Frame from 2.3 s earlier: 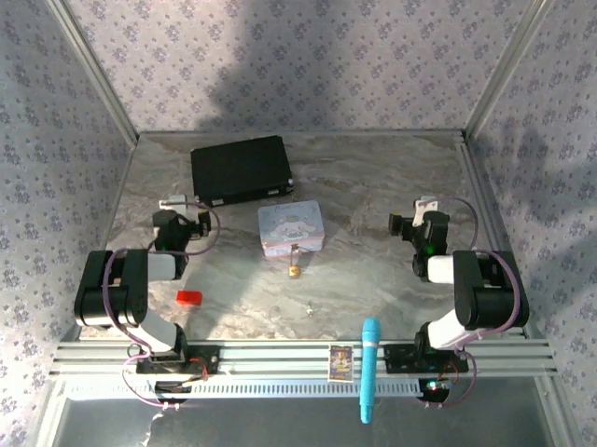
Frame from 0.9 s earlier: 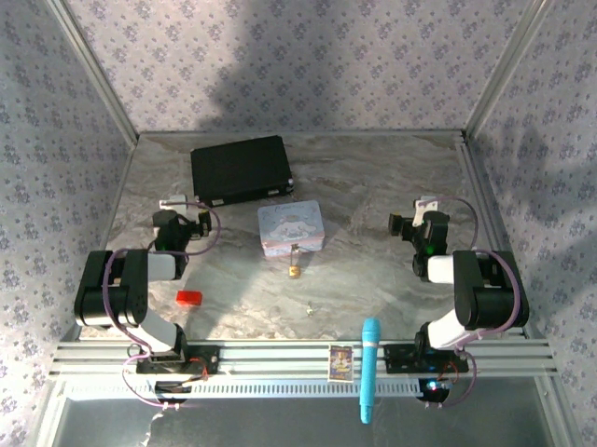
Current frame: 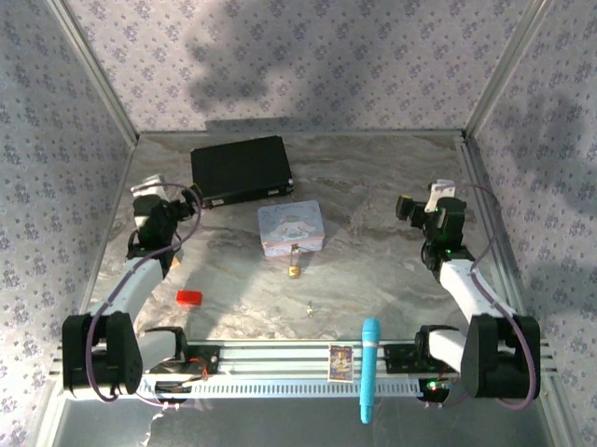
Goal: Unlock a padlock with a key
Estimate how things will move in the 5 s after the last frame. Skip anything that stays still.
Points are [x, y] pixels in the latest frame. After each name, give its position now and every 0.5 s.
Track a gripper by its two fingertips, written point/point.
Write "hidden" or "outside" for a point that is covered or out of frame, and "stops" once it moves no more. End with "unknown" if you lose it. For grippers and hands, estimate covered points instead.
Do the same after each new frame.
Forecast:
small silver key: [310, 309] [310, 309] [310, 309] [310, 309] hidden hidden hidden hidden [303, 289] [303, 285] [305, 282]
robot's left gripper: [160, 193]/[190, 182] [202, 215]/[222, 198] [245, 244]/[271, 236] [256, 263]/[281, 255] [255, 268]/[280, 259] [255, 268]/[280, 258] [254, 268]/[279, 257] [271, 271]/[292, 260] [289, 270]/[302, 260] [305, 272]/[310, 268] [309, 275]/[311, 273]
robot's right gripper: [416, 194]/[447, 207] [392, 207]/[419, 222] [334, 251]/[363, 259] [312, 292]/[332, 295] [308, 299]/[321, 301] [311, 305]/[319, 306] [317, 305]/[317, 306] [318, 297]/[318, 297] [309, 288]/[309, 288] [312, 287]/[312, 287] [314, 282]/[314, 282]

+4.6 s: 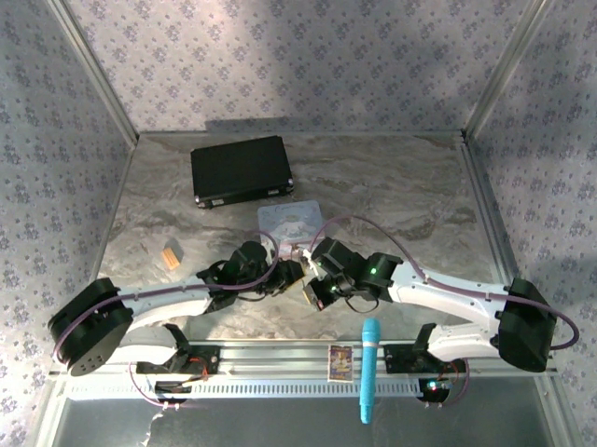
small silver key: [303, 284] [305, 281] [298, 275] [288, 257] [281, 245] [278, 246] [277, 248] [276, 247] [286, 248] [313, 259] [322, 266]
robot's left gripper: [306, 273]/[310, 269] [311, 274]/[312, 274] [306, 263]/[306, 263] [285, 237]/[285, 237] [280, 232]/[280, 232] [277, 232]/[277, 232] [276, 235]/[276, 235] [274, 234]/[274, 234] [263, 246]/[274, 233] [277, 250]/[294, 245] [292, 262]/[307, 261]
robot's right gripper: [313, 287]/[313, 287] [314, 282]/[314, 282] [302, 271]/[328, 270] [291, 240]/[297, 244] [285, 237]/[287, 239] [285, 237]/[285, 238] [280, 238]/[281, 240] [280, 237]/[280, 237] [292, 242]/[292, 242] [328, 252]/[328, 253] [333, 260]/[333, 261]

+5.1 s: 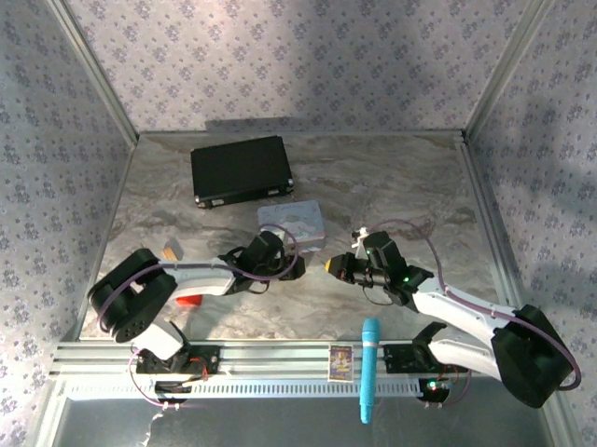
small silver key: [323, 267] [320, 268] [317, 270] [313, 270] [309, 268] [307, 265] [309, 264] [307, 259] [307, 257] [305, 258] [301, 256]
blue and pink tin box: [291, 229] [290, 229] [289, 228] [288, 225] [286, 221] stops
robot's left gripper: [292, 262]/[307, 261] [296, 260]/[304, 260] [302, 259]/[304, 258] [301, 254]/[303, 253] [302, 249]/[303, 247] [303, 247]/[304, 245] [303, 246]/[304, 245] [304, 245]/[305, 243] [305, 243]/[306, 241] [303, 246]/[304, 245] [300, 245]/[301, 243]
robot's right gripper: [333, 260]/[333, 261] [332, 263]/[333, 263] [328, 263]/[328, 263] [318, 262]/[318, 262] [316, 264]/[316, 264] [313, 259]/[313, 259] [318, 258]/[318, 258] [316, 255]/[316, 255] [315, 253]/[315, 253] [312, 254]/[312, 254] [308, 251]/[308, 251]

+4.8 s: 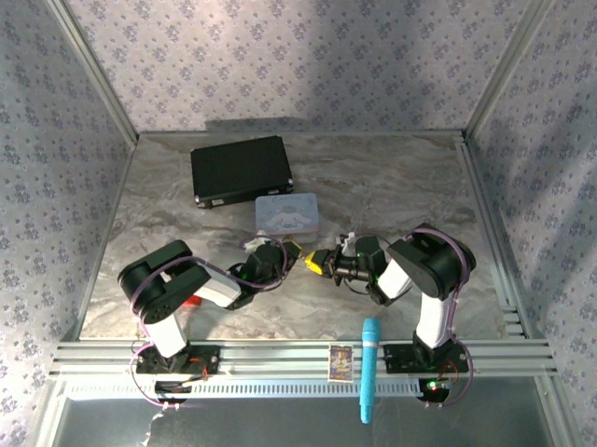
small silver key: [302, 258] [299, 253] [298, 250] [301, 255] [304, 260] [307, 264] [309, 266] [311, 269] [311, 271] stops
brass padlock: [296, 251] [293, 249] [292, 247] [295, 251] [299, 255] [302, 258] [303, 260] [304, 262] [304, 264] stops
blue and pink tin box: [287, 218] [285, 219] [284, 219] [286, 221] [288, 223] [290, 225] [292, 226] [294, 227] [296, 228] stops
robot's left gripper: [302, 246]/[303, 245] [298, 243]/[299, 241] [298, 243]/[299, 241] [302, 249]/[303, 247] [304, 251]/[305, 249] [307, 253]/[308, 252] [307, 254]/[307, 252] [310, 259]/[311, 257] stops
robot's right gripper: [310, 253]/[310, 253] [307, 249]/[307, 249] [304, 245]/[304, 245] [310, 251]/[310, 258] [311, 255]/[311, 258] [314, 260]/[314, 261] [313, 259]/[313, 259] [322, 250]/[325, 257] [323, 267]/[335, 264] [312, 270]/[318, 266] [314, 269]/[320, 266]

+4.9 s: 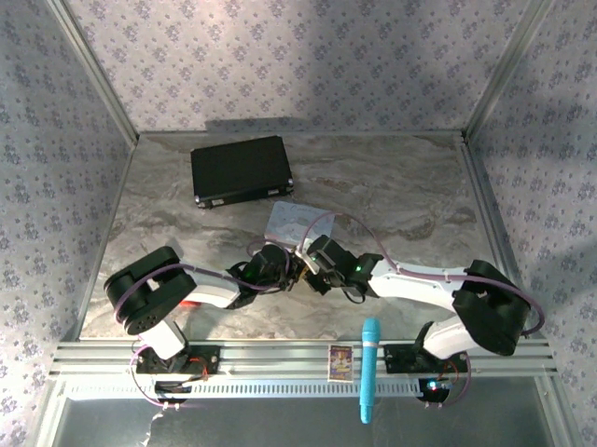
robot's right gripper: [313, 268]/[318, 265] [316, 269]/[321, 266] [316, 267]/[318, 266] [317, 268]/[319, 266] [318, 268]/[318, 268] [318, 269]/[318, 269] [318, 268]/[318, 268] [317, 270]/[319, 269] [320, 267]/[320, 267] [320, 266]/[322, 266] [326, 259]/[338, 259]

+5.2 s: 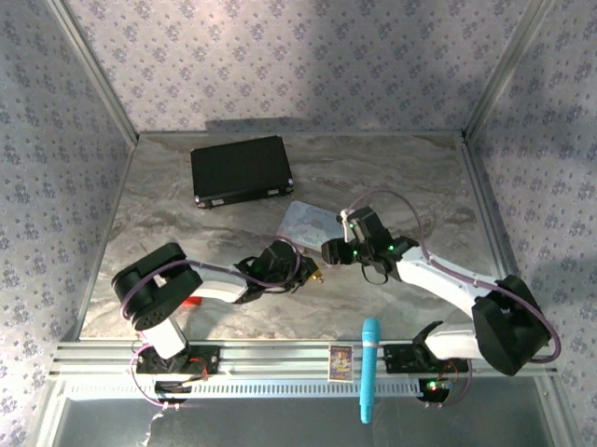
blue and pink tin box: [311, 233] [304, 232] [297, 230] [293, 230] [291, 231] [289, 232] [287, 232] [284, 233] [281, 234] stops
robot's left gripper: [321, 267]/[322, 265] [307, 268]/[309, 267] [293, 267]/[295, 267] [288, 268]/[293, 268] [285, 270]/[288, 271] [278, 268]/[283, 269] [279, 269]/[282, 270] [277, 270]/[281, 271] [279, 273]/[283, 275] [277, 276]/[285, 280] [280, 281]/[285, 284]
robot's right gripper: [331, 244]/[348, 246] [328, 224]/[346, 227] [322, 224]/[339, 228] [321, 225]/[338, 228] [322, 226]/[338, 230] [320, 225]/[335, 230] [317, 224]/[333, 229] [312, 221]/[340, 231] stops

